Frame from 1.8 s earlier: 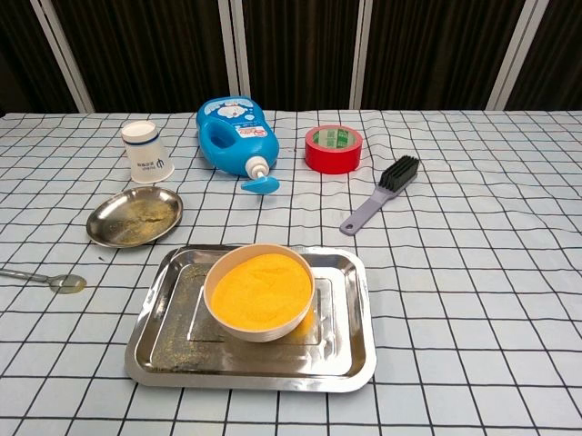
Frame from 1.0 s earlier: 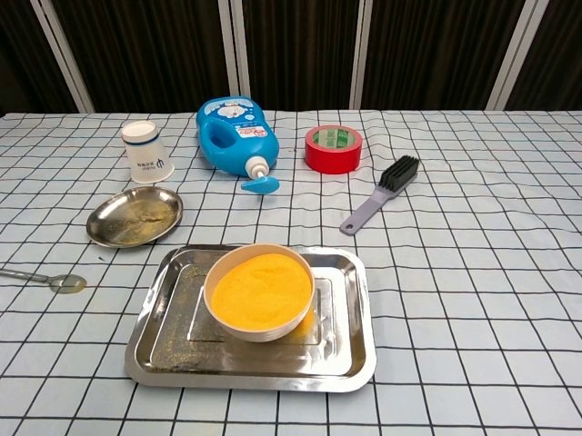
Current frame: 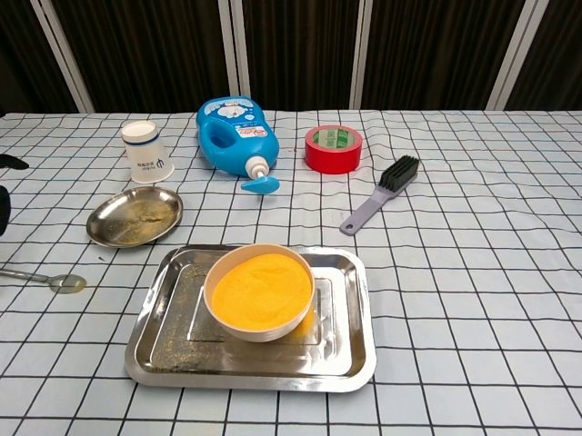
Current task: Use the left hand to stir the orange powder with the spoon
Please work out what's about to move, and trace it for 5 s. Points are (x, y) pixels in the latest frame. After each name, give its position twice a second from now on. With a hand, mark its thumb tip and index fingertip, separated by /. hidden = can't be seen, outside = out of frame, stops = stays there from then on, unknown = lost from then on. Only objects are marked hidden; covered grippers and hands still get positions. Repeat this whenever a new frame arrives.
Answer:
clear plastic spoon: (45, 280) (45, 280) (45, 280) (46, 279) (51, 278) (51, 279) (55, 276) (77, 258) (127, 231) (183, 240) (218, 264)
left robot hand: (0, 254)/(1, 234) (0, 272)/(6, 258) (3, 272)/(8, 261) (14, 277)/(19, 266) (19, 280)/(27, 268) (22, 282)/(28, 269) (27, 274)/(33, 267) (48, 255)/(53, 249) (97, 229)/(103, 221) (153, 236)/(158, 229) (186, 257)/(190, 250)

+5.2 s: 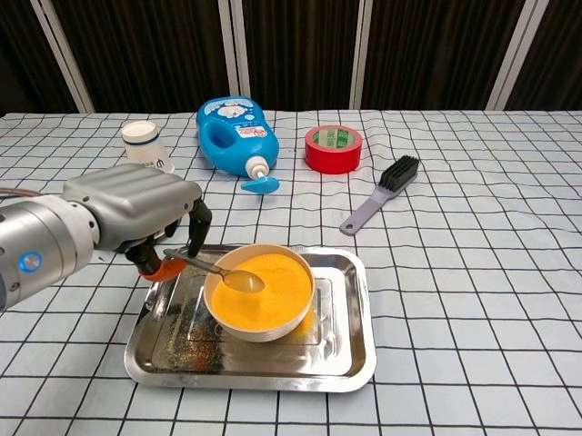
left robot hand: (186, 263)/(191, 256) (187, 268)/(194, 262) (194, 278)/(214, 248) (166, 277)/(196, 227) (163, 258)/(179, 221) (171, 256)/(179, 227) (177, 270)/(183, 247) (186, 267)/(186, 255) (187, 260)/(183, 255) (188, 257)/(186, 250) (188, 256)/(187, 250)

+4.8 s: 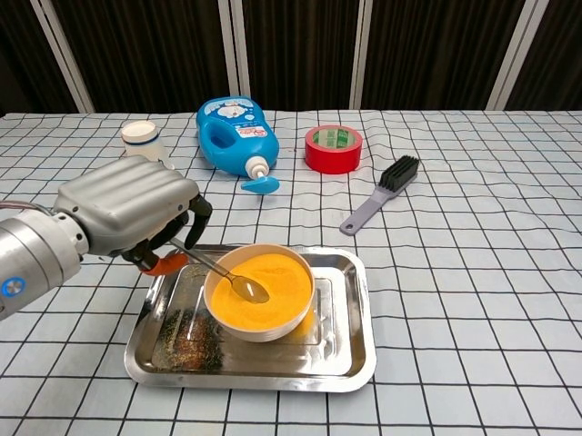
clear plastic spoon: (225, 273) (225, 273) (224, 272) (219, 279) (218, 276) (226, 277) (238, 258) (232, 261) (237, 261) (234, 268) (251, 292)
left robot hand: (187, 258)/(186, 250) (189, 253)/(188, 250) (188, 252)/(186, 250) (179, 269)/(177, 265) (173, 279)/(170, 274) (179, 299)/(175, 293) (198, 297)/(195, 288) (195, 302)/(190, 294) (205, 306)/(197, 299) (201, 314)/(194, 311) (211, 310)/(218, 313)

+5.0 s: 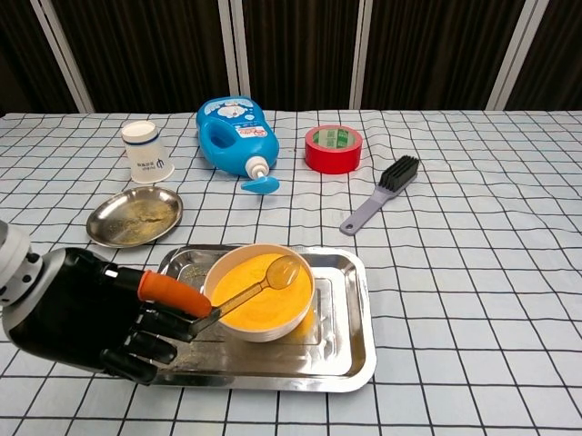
clear plastic spoon: (251, 292) (237, 299) (230, 300) (226, 294) stops
left robot hand: (211, 310)/(218, 313) (196, 304)/(208, 314) (176, 285)/(198, 312) (148, 263)/(182, 302) (115, 241)/(159, 290) (89, 204)/(145, 266) (77, 218)/(127, 245) (48, 201)/(75, 170) (78, 206)/(100, 165) (118, 231)/(140, 197) (135, 260)/(156, 232)

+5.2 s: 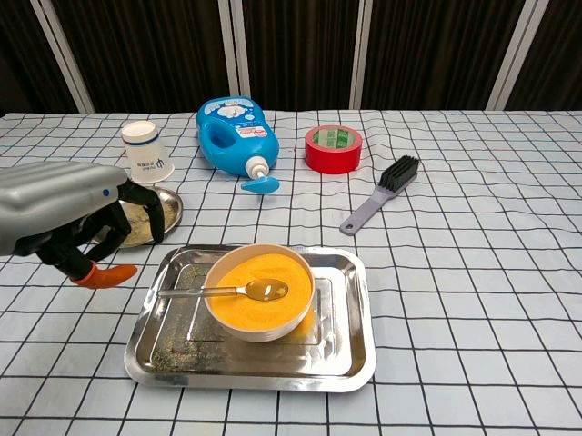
clear plastic spoon: (229, 292) (229, 292) (229, 292) (229, 291) (229, 290) (229, 289) (228, 293) (213, 273) (212, 242) (225, 224) (224, 228)
left robot hand: (137, 269)/(158, 242) (156, 305)/(177, 266) (165, 304)/(178, 277) (168, 300)/(177, 279) (169, 297)/(174, 282) (168, 295)/(171, 284) (165, 288)/(169, 281) (156, 255)/(159, 249) (167, 205)/(169, 201) (187, 179)/(189, 176) (196, 173)/(199, 171)

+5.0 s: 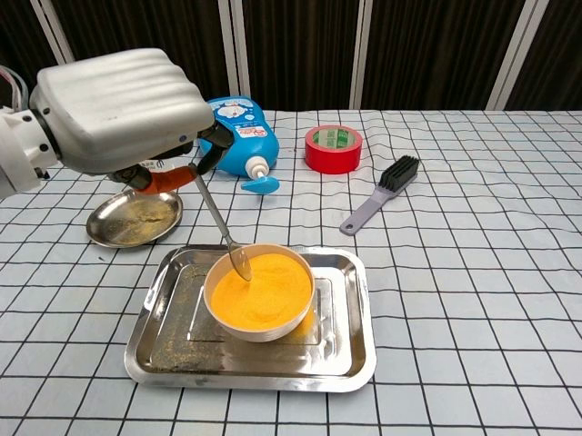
clear plastic spoon: (224, 228) (208, 236) (225, 250) (250, 243) (227, 228) (234, 253) (246, 244) (249, 234) (254, 248) (232, 244) (243, 235)
left robot hand: (196, 173)/(199, 171) (186, 178)/(190, 177) (210, 200)/(214, 198) (237, 191)/(241, 189) (205, 171)/(209, 170) (216, 202)/(220, 200) (228, 192)/(233, 189) (223, 177)/(228, 175) (229, 192)/(233, 189) (207, 189)/(211, 186) (218, 178)/(222, 176)

